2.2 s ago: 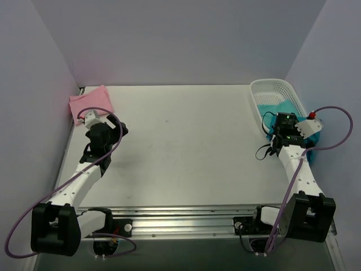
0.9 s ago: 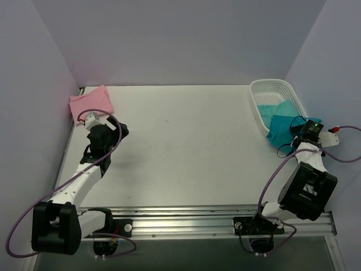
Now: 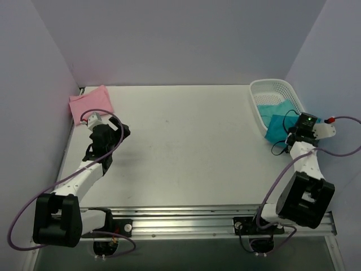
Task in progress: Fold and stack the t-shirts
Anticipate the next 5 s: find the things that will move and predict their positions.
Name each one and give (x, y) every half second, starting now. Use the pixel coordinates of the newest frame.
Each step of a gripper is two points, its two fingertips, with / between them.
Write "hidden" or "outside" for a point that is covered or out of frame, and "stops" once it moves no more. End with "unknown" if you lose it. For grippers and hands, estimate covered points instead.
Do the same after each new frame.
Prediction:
teal t-shirt: (289, 130) (228, 123) (178, 141) (178, 141) (178, 141) (178, 141) (178, 141) (178, 141) (178, 141) (166, 115) (147, 101)
robot's left gripper: (114, 137)/(127, 126) (108, 133)/(122, 122) (110, 134)/(123, 123) (142, 127)/(156, 121) (153, 120)/(165, 116) (163, 120)/(163, 120) (154, 114)/(166, 112) (149, 125)/(162, 122) (160, 128)/(160, 128) (166, 92)/(166, 92) (111, 63)/(111, 63)
robot's right gripper: (295, 132)/(295, 132) (188, 101)/(201, 107) (196, 110)/(215, 117) (187, 127)/(206, 132) (191, 130)/(209, 135) (196, 128)/(214, 133) (198, 128)/(215, 134) (199, 127)/(216, 134) (200, 127)/(218, 133) (202, 126)/(219, 133) (206, 122)/(223, 129)

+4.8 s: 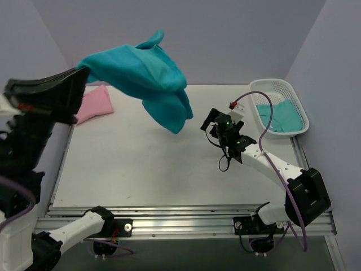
teal t-shirt: (149, 80) (145, 127) (143, 156) (143, 156) (143, 156) (144, 156) (147, 156) (197, 129) (206, 125) stops
robot's left gripper: (98, 63)/(98, 63) (152, 112)/(155, 112) (138, 115)/(153, 111) (116, 129)/(130, 120) (115, 131)/(128, 122) (115, 132)/(128, 123) (116, 132)/(128, 122) (127, 136)/(138, 127) (141, 136)/(153, 130) stops
robot's right gripper: (206, 122)/(223, 130) (208, 122)/(225, 130) (192, 126)/(210, 132) (150, 108)/(167, 110) (152, 119)/(168, 120) (159, 122)/(159, 122) (168, 119)/(168, 119) (221, 106)/(221, 106) (212, 107)/(229, 114) (182, 98)/(200, 103) (186, 112)/(203, 116)

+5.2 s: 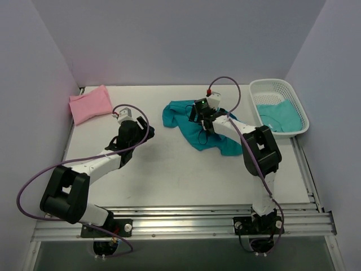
teal t-shirt: (206, 125) (206, 125) (206, 125) (206, 125) (206, 125) (206, 125) (206, 125) (207, 125) (207, 126) (201, 131) (194, 138)
robot's left gripper: (142, 134)/(153, 128) (143, 135)/(154, 129) (143, 135)/(154, 129) (143, 135)/(155, 129) (145, 135)/(156, 129) (151, 128)/(161, 123) (155, 121)/(165, 117) (164, 120)/(167, 119) (167, 119)/(167, 119) (129, 92)/(129, 92) (102, 117)/(102, 117)
robot's right gripper: (195, 117)/(212, 122) (212, 112)/(229, 119) (214, 115)/(230, 122) (217, 114)/(231, 121) (222, 116)/(222, 116) (221, 116)/(221, 116) (222, 116)/(222, 116) (224, 115)/(224, 115) (224, 117)/(224, 117) (242, 93)/(242, 93) (276, 96)/(276, 96)

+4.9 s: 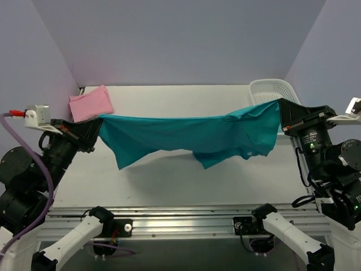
teal t-shirt: (196, 135) (178, 162) (177, 153) (172, 137) (172, 137) (172, 137) (172, 137) (172, 137) (176, 138) (184, 141) (185, 142)
robot's left gripper: (103, 116)/(103, 116) (137, 103)/(137, 103) (144, 106)/(144, 106) (116, 97)/(128, 87) (102, 101)/(116, 88) (107, 144)/(120, 131) (110, 145)/(123, 133) (112, 144)/(125, 131) (112, 143)/(125, 131) (115, 144)/(128, 132) (120, 156)/(133, 144)
robot's right gripper: (277, 96)/(277, 96) (218, 89)/(218, 89) (198, 99)/(198, 99) (201, 80)/(215, 87) (200, 75)/(218, 84) (206, 146)/(223, 154) (211, 163)/(225, 174) (200, 162)/(212, 170) (210, 167)/(210, 167) (228, 157)/(237, 165) (223, 156)/(239, 167)

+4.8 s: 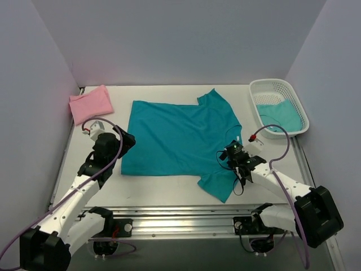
robot's left gripper: (119, 148)/(133, 136) (119, 175)/(135, 164) (123, 179)/(135, 170) (126, 176)/(132, 171) (130, 172)/(130, 172) (134, 166)/(134, 166) stops
robot's right gripper: (226, 157)/(241, 169) (212, 166)/(230, 174) (211, 167)/(229, 173) (210, 167)/(229, 172) (210, 175)/(229, 179) (211, 172)/(229, 179) (214, 191)/(232, 200) (210, 190)/(227, 200) (212, 190)/(226, 198) (214, 193)/(227, 200) (214, 195)/(225, 201)

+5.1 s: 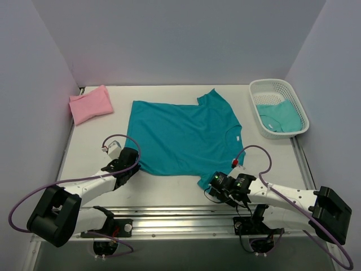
teal t-shirt: (186, 141) (186, 141) (185, 139) (184, 136) (185, 137) (185, 136) (184, 135) (183, 131) (182, 127) stops
robot's left gripper: (135, 166)/(135, 166) (135, 166)/(135, 166) (133, 165)/(133, 165) (127, 166)/(127, 166) (126, 161)/(126, 161) (132, 147)/(132, 147) (130, 141)/(130, 141) (132, 137)/(132, 137) (131, 134)/(138, 127) (125, 122)/(136, 111) (123, 128)/(134, 117)
robot's right gripper: (213, 195)/(223, 200) (218, 198)/(218, 198) (219, 186)/(219, 186) (225, 173)/(225, 173) (231, 170)/(231, 170) (223, 151)/(223, 151) (216, 142)/(216, 142) (219, 139)/(219, 139) (215, 131)/(226, 138) (214, 112)/(228, 123) (205, 136)/(217, 143)

